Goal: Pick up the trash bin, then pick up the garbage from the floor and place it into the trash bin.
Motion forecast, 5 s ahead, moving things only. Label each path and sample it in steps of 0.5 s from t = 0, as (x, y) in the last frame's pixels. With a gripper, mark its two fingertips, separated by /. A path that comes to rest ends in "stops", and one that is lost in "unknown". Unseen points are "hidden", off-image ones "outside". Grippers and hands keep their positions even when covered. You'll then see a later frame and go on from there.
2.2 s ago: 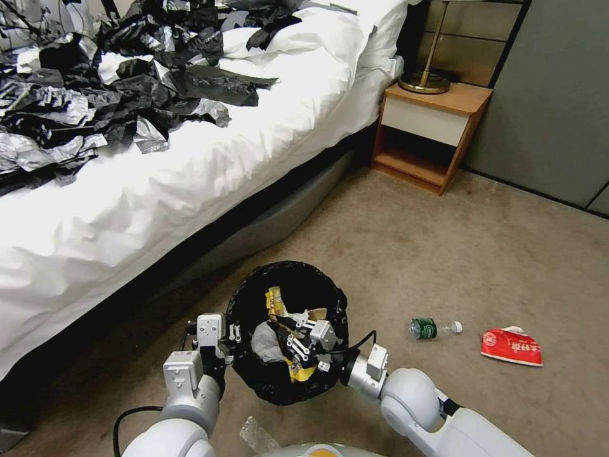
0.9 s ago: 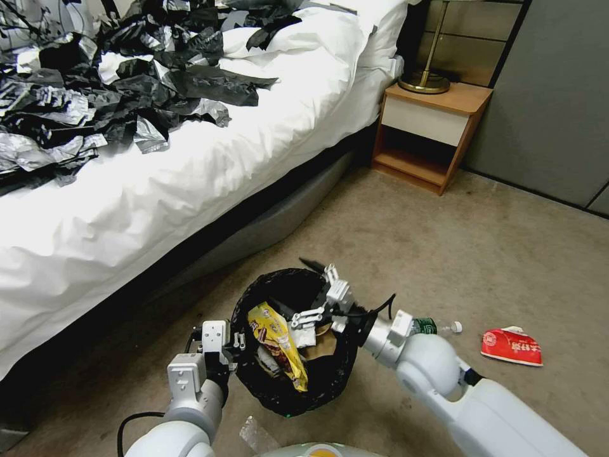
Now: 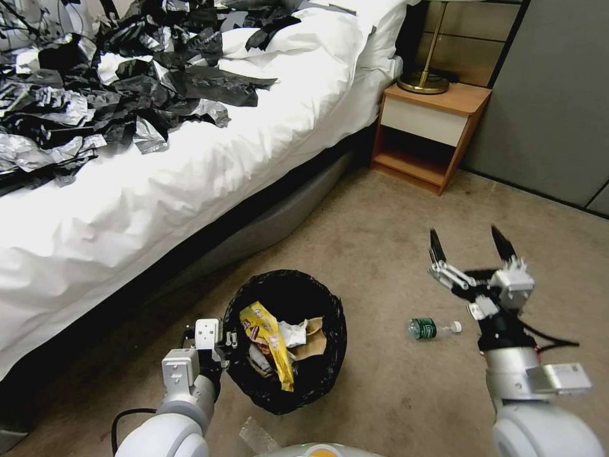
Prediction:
flattened red paper cup: hidden (511, 347) (492, 334) (445, 308) (419, 297) (416, 298) (426, 333) (434, 361) stops
clear plastic bottle with green label: (434, 328) (434, 328) (417, 321) (377, 308) (355, 304) (351, 307) (355, 344) (359, 373) stops
robot's right gripper: (493, 231)/(434, 234) (476, 274)/(424, 273) (473, 270)/(421, 271) (472, 260)/(419, 262) (472, 261)/(419, 263) (471, 261)/(420, 263) (469, 259)/(418, 262) (472, 251)/(419, 257) (477, 245)/(432, 269) (444, 291)/(433, 331) (449, 324)/(449, 366)

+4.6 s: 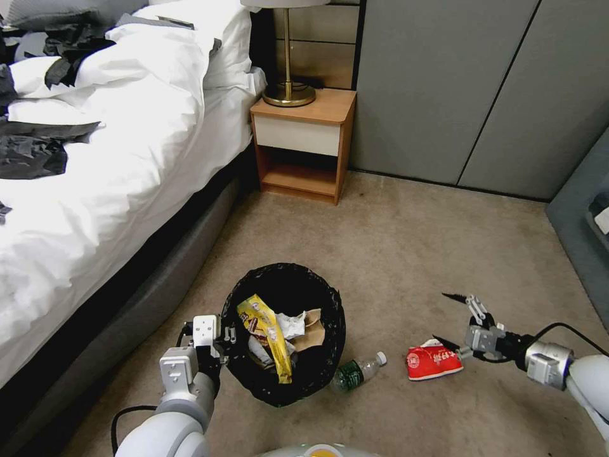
flattened red paper cup: (434, 361) (434, 361) (434, 361) (434, 361) (423, 352) (414, 353) (408, 353) (405, 315) (369, 282) (317, 272) (295, 307)
robot's right gripper: (444, 301)/(437, 341) (448, 325)/(448, 367) (446, 325)/(442, 365) (441, 324)/(436, 357) (423, 322)/(417, 352) (405, 335)/(402, 353) (400, 342)/(400, 345) (402, 321)/(402, 322) (405, 224)/(405, 224) (313, 261)/(313, 261) (297, 292)/(297, 292)

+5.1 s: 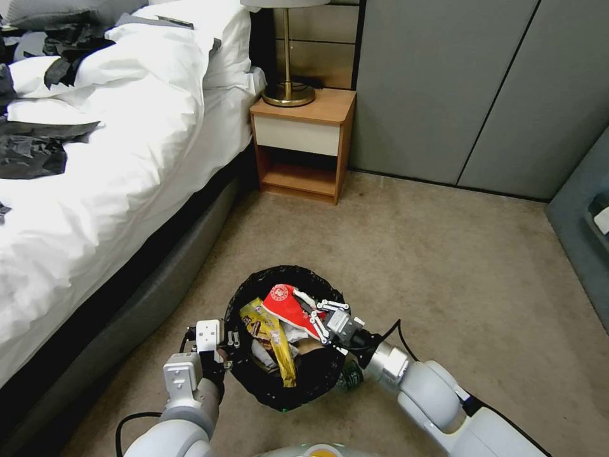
black-lined trash bin: (286, 338) (285, 342) (287, 347) (289, 343) (287, 337) (283, 335) (279, 333) stops
yellow snack wrapper: (269, 341) (271, 351) (272, 353) (270, 344) (264, 320) (259, 321) (254, 321) stops
flattened red paper cup: (295, 310) (286, 328) (286, 334) (293, 328) (288, 311) (282, 310) (277, 309) stops
robot's left gripper: (232, 318)/(233, 318) (233, 318)/(233, 318) (235, 318)/(236, 318) (234, 316)/(235, 316) (234, 318)/(234, 318) (234, 321)/(234, 321) (226, 319)/(226, 319) stops
robot's right gripper: (295, 295)/(295, 295) (285, 313)/(285, 313) (285, 321)/(285, 321) (297, 303)/(281, 327) (306, 282)/(277, 325) (314, 252)/(277, 299) (428, 222)/(370, 245) (442, 279)/(393, 292) (421, 279)/(379, 304) (372, 339)/(371, 388) (375, 364)/(382, 412)

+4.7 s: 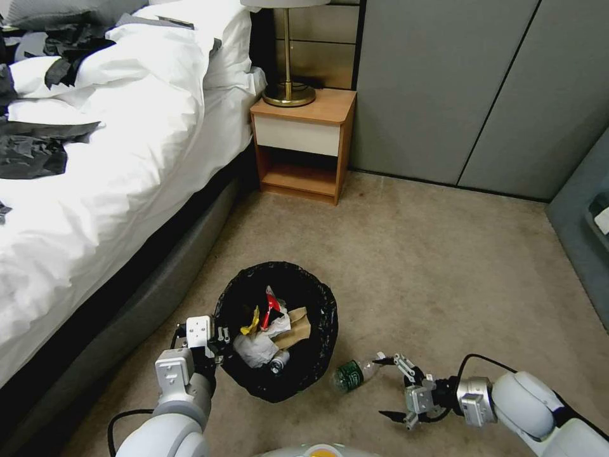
clear plastic bottle with green label: (359, 372) (359, 372) (359, 372) (359, 372) (355, 370) (350, 368) (355, 350) (371, 300) (362, 203) (280, 267) (279, 286)
robot's right gripper: (373, 360)/(379, 409) (371, 353)/(376, 397) (365, 342)/(369, 385) (359, 346)/(364, 387) (357, 353)/(361, 387) (340, 361)/(341, 375) (342, 349)/(342, 358) (368, 288)/(364, 296) (369, 209)/(361, 215) (283, 268)/(275, 277) (271, 300)/(264, 309)

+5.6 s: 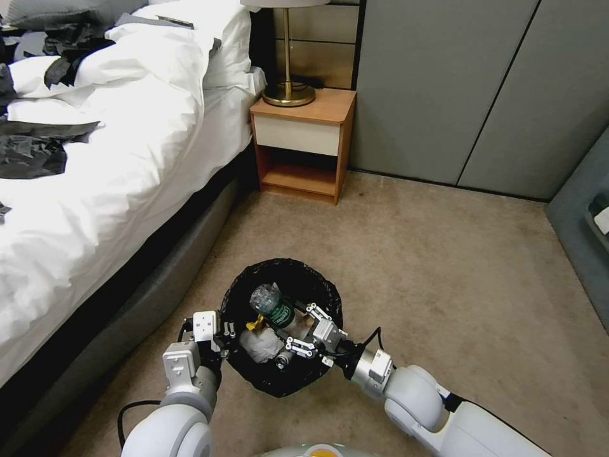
black-lined trash bin: (281, 328) (282, 331) (282, 335) (282, 334) (279, 332) (278, 336) (277, 345) (275, 351) (273, 355) (273, 360) (274, 363)
yellow snack wrapper: (256, 319) (256, 322) (256, 326) (256, 326) (254, 324) (253, 327) (252, 335) (249, 340) (246, 344) (245, 348) (247, 350)
flattened red paper cup: (276, 305) (276, 308) (277, 312) (277, 311) (275, 309) (273, 312) (273, 320) (271, 325) (269, 329) (267, 334) (269, 336)
clear plastic bottle with green label: (279, 310) (283, 336) (287, 361) (287, 365) (284, 363) (282, 368) (282, 378) (280, 385) (278, 389) (276, 393) (279, 396)
robot's left gripper: (228, 310)/(228, 310) (227, 311)/(227, 311) (228, 317)/(228, 317) (228, 316)/(228, 316) (226, 314)/(226, 314) (224, 314)/(225, 314) (223, 324)/(223, 324) (220, 330)/(220, 330) (217, 334)/(218, 334) (216, 338)/(216, 338) (218, 341)/(219, 341)
robot's right gripper: (287, 300)/(270, 325) (301, 283)/(272, 325) (315, 219)/(279, 257) (375, 163)/(327, 191) (454, 213)/(399, 223) (428, 267)/(381, 273) (427, 261)/(379, 271) (424, 257)/(377, 267) (417, 264)/(370, 275) (404, 269)/(359, 284) (391, 280)/(347, 297)

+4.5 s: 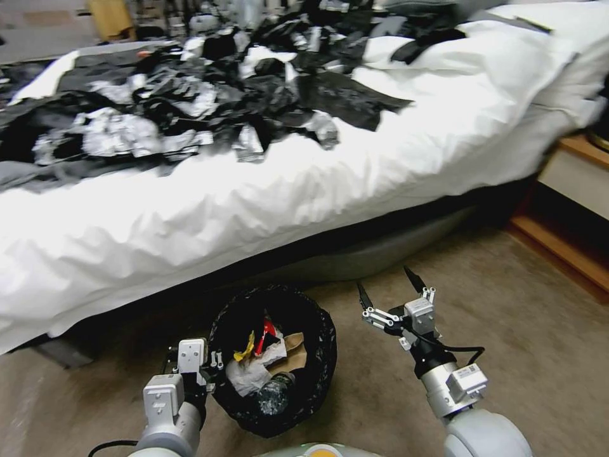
black-lined trash bin: (273, 360) (274, 363) (275, 363) (274, 363) (274, 363) (274, 361) (274, 359) (274, 357) (273, 354) (265, 351) (249, 349)
yellow snack wrapper: (245, 348) (247, 350) (247, 351) (246, 350) (246, 350) (246, 348) (246, 346) (246, 344) (244, 341) (238, 340) (227, 344)
flattened red paper cup: (267, 334) (269, 336) (270, 337) (269, 336) (269, 335) (270, 333) (270, 331) (270, 329) (269, 327) (262, 326) (249, 330)
clear plastic bottle with green label: (276, 393) (279, 396) (279, 397) (279, 397) (279, 396) (280, 394) (280, 393) (280, 391) (279, 388) (272, 384) (259, 379)
robot's left gripper: (216, 338)/(216, 338) (218, 341)/(219, 341) (217, 341)/(217, 341) (217, 341)/(217, 341) (218, 340)/(218, 340) (218, 339)/(218, 339) (217, 336)/(218, 336) (218, 336)/(218, 336) (216, 334)/(216, 334) (211, 332)/(212, 332) (196, 338)/(196, 338)
robot's right gripper: (404, 269)/(359, 284) (391, 280)/(347, 297) (387, 284)/(344, 302) (387, 284)/(343, 303) (385, 286)/(341, 304) (384, 286)/(341, 305) (384, 287)/(341, 306) stops

